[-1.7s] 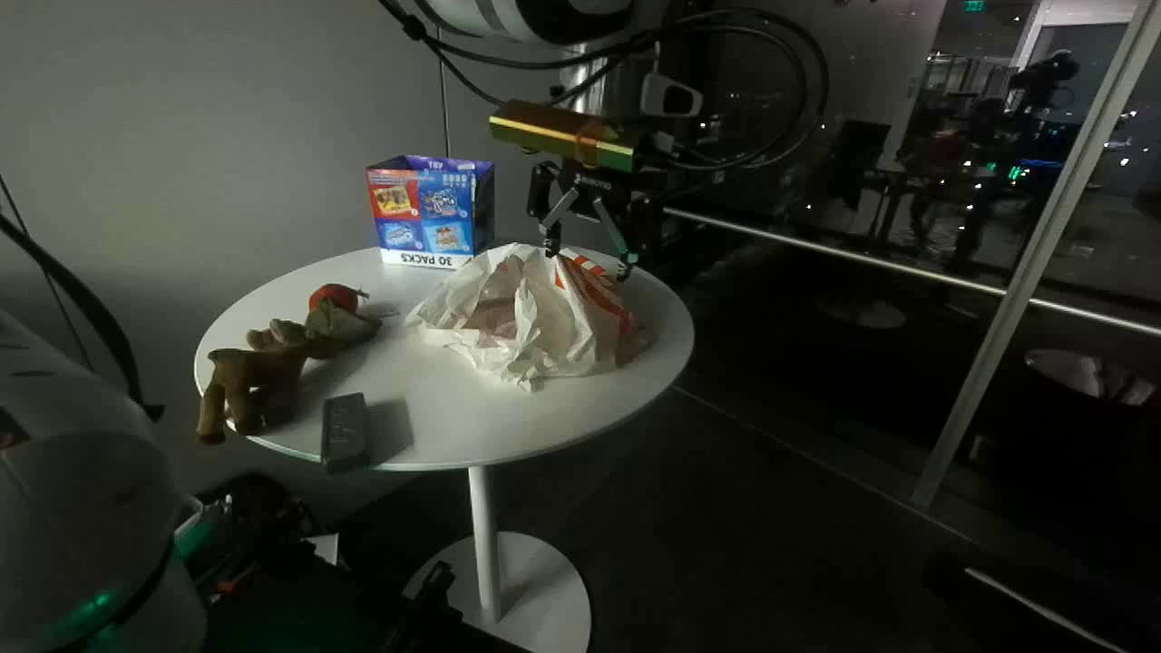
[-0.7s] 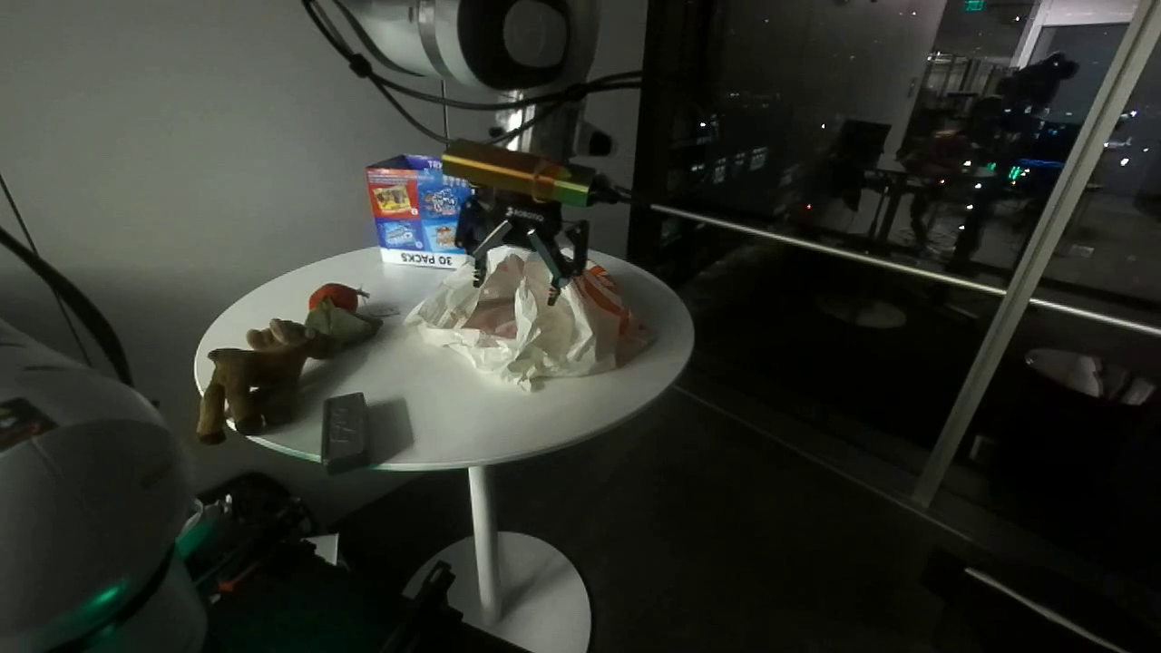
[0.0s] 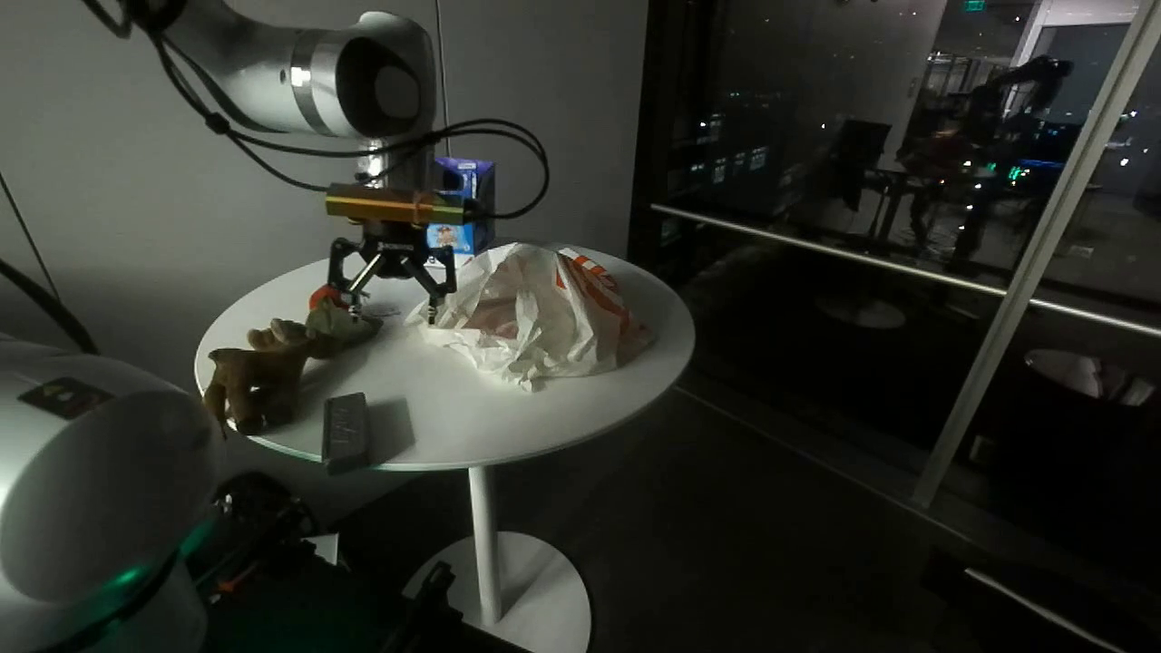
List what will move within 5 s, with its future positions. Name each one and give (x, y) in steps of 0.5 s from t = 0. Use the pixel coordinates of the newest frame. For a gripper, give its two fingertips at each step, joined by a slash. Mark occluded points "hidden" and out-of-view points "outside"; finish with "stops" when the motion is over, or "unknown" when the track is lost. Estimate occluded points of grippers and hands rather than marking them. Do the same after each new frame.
brown plush moose: (256, 377) (256, 377) (256, 377) (256, 377) (256, 377) (256, 377) (270, 377) (290, 377) (305, 377) stops
gripper: (434, 322)/(365, 321) (382, 334)/(311, 336) (332, 341)/(257, 345) (309, 354)/(232, 363) (275, 355)/(193, 363) (253, 349)/(176, 367) (279, 350)/(216, 382) (306, 355)/(268, 386) (309, 358)/(302, 367) (314, 356)/(304, 367) (317, 363)/(312, 368)

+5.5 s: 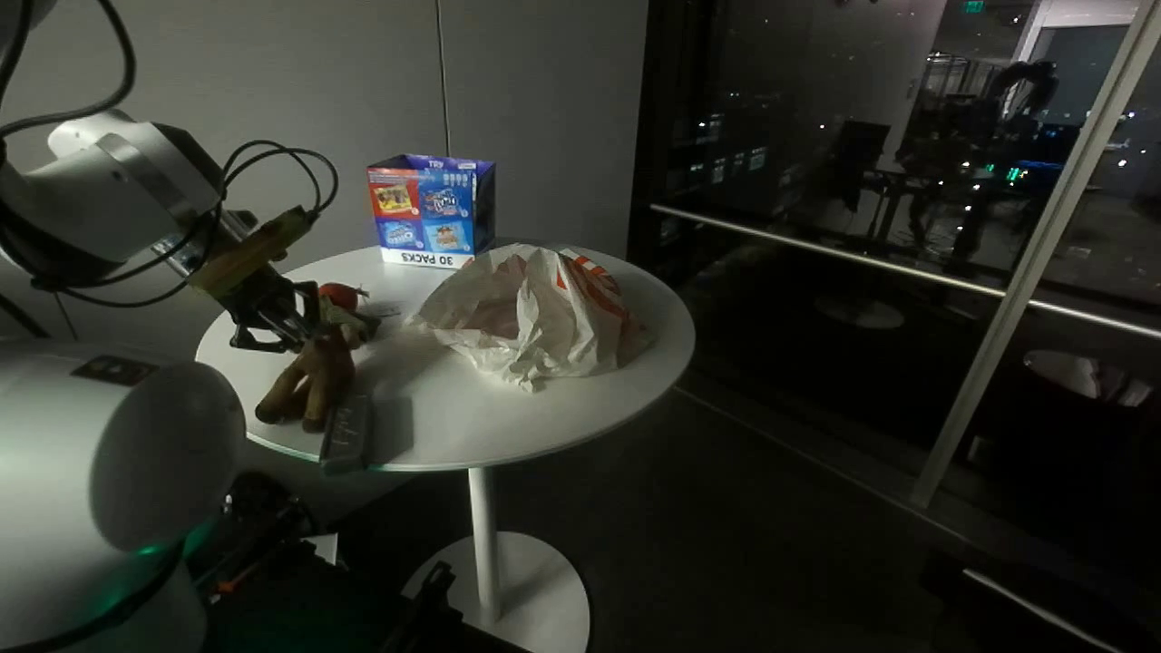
brown plush moose: (316, 375) (361, 329) (417, 334) (457, 313) (480, 315) (494, 314) (507, 311) stops
gripper: (323, 353)/(319, 357) (368, 310)/(364, 314) (421, 316)/(417, 320) (458, 294)/(455, 298) (489, 299)/(486, 302) (497, 287)/(494, 291) (524, 281)/(522, 285) (513, 289)/(496, 316) (453, 291)/(412, 324) (364, 305)/(315, 332) (318, 303)/(275, 333)

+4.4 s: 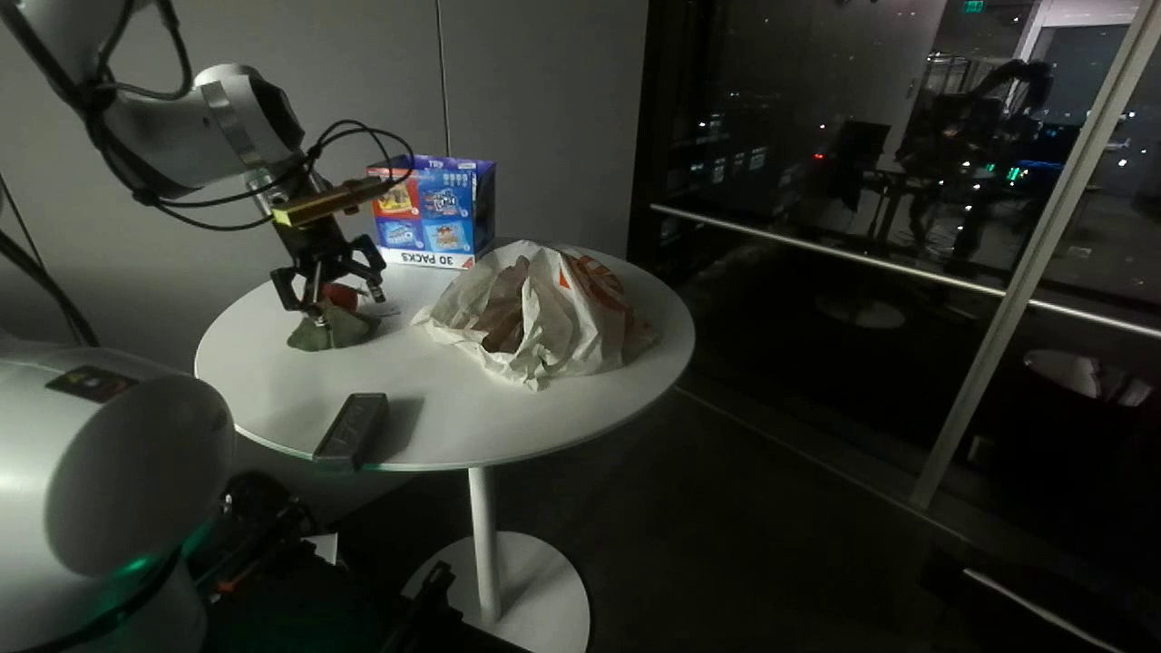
red and green plush toy: (334, 317) (334, 317) (334, 317) (334, 317) (339, 319) (353, 318) (374, 307) (396, 296) (428, 305) (460, 313) (486, 309)
gripper: (381, 302)/(333, 329) (321, 305)/(276, 335) (320, 301)/(280, 332) (346, 285)/(310, 316) (357, 310)/(325, 334) (355, 318)/(343, 327) (358, 311)/(351, 316) (401, 292)/(393, 297) (442, 316)/(433, 320) (479, 311)/(472, 316) (501, 308)/(494, 313)

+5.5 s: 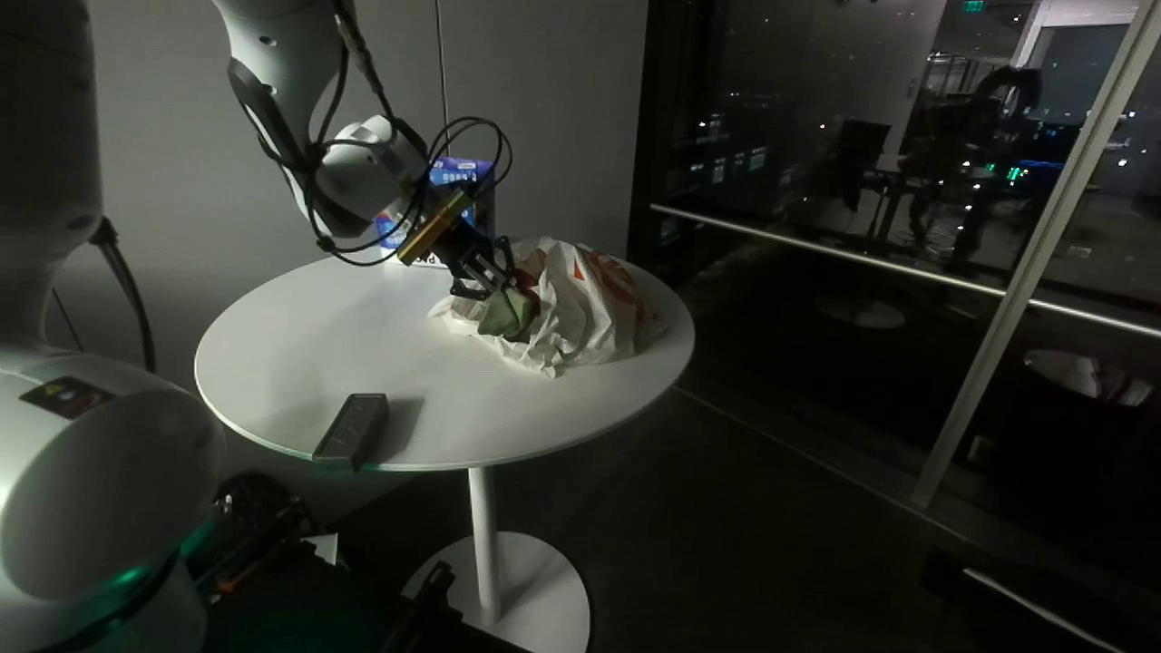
gripper: (522, 298)/(516, 304) (505, 289)/(500, 295) (530, 272)/(525, 279) (516, 282)/(511, 289) (519, 281)/(509, 297) (510, 281)/(478, 314) (464, 278)/(418, 302) (401, 283)/(337, 289) (377, 351)/(311, 344) (378, 359)/(312, 352) (393, 369)/(328, 366)

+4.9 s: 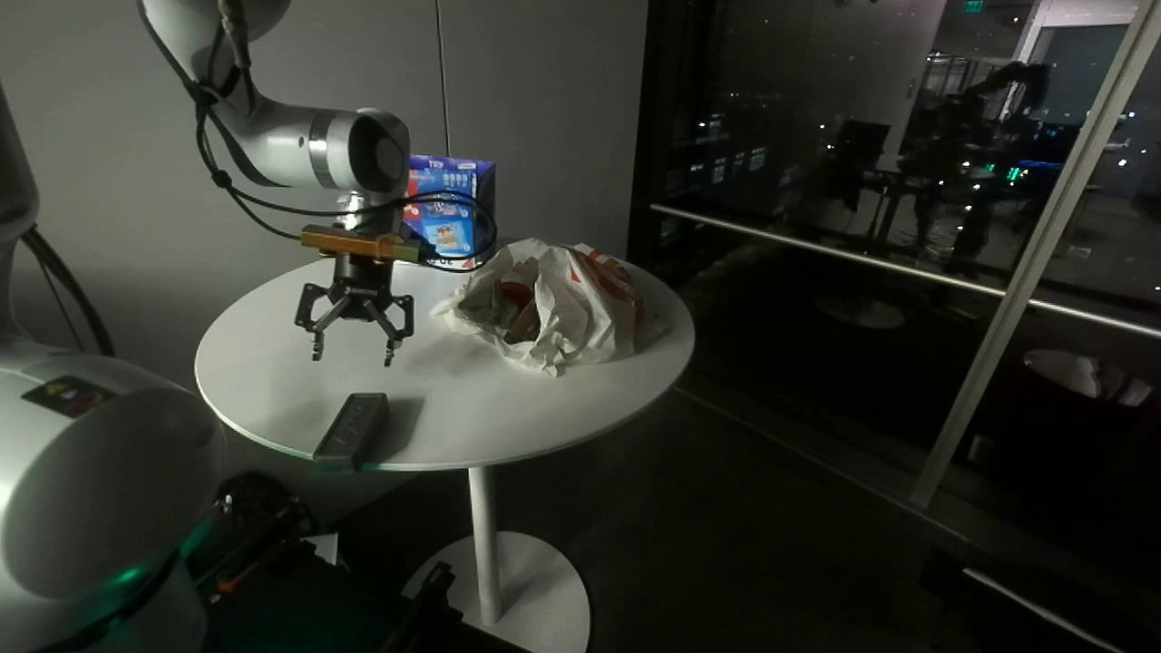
gray rectangular eraser: (352, 430) (357, 432) (362, 434) (370, 432) (388, 413) (415, 363) (445, 313) (478, 313) (502, 299) stops
gripper: (388, 366)/(323, 362) (402, 388)/(336, 385) (410, 416)/(342, 416) (406, 426)/(363, 429) (418, 405)/(378, 419) (435, 343)/(403, 365) (467, 275)/(442, 300) (491, 293)/(467, 315) (515, 274)/(494, 299) stops

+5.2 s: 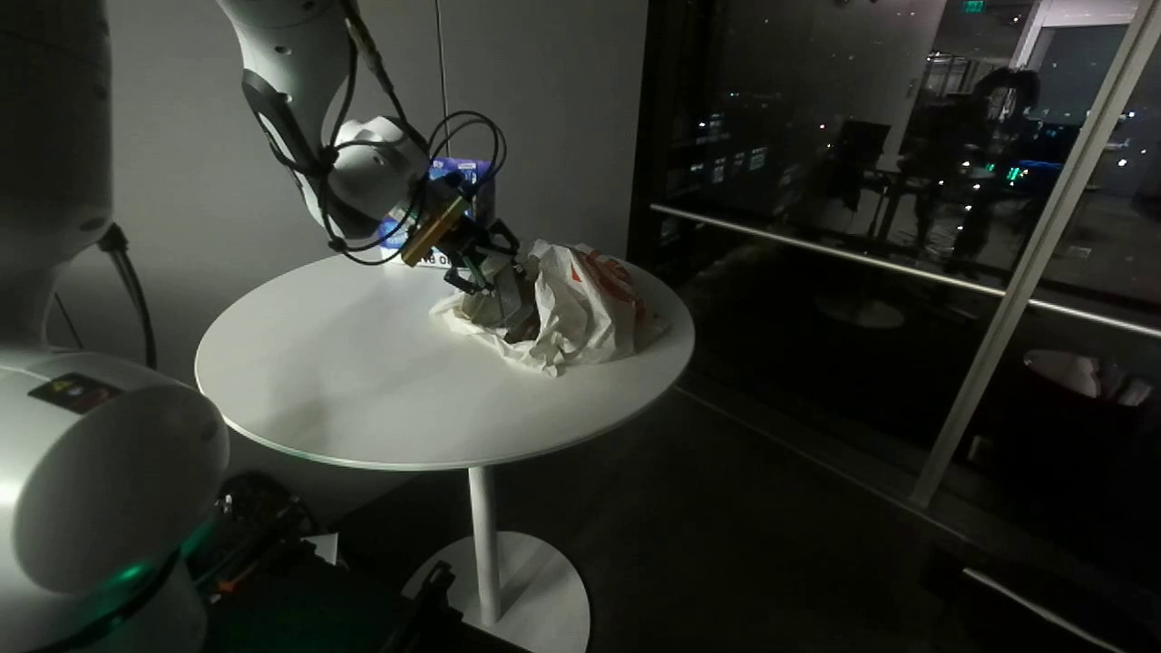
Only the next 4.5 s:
gray rectangular eraser: (512, 294) (517, 282) (533, 284) (545, 288) (545, 293) (542, 299) stops
gripper: (525, 274)/(504, 296) (527, 257)/(509, 281) (543, 255)/(528, 281) (561, 255)/(544, 290) (557, 264)/(532, 304) (540, 266)/(509, 303) (519, 255)/(487, 292) (492, 265)/(452, 298) (479, 296)/(436, 326) (507, 317)/(464, 348)

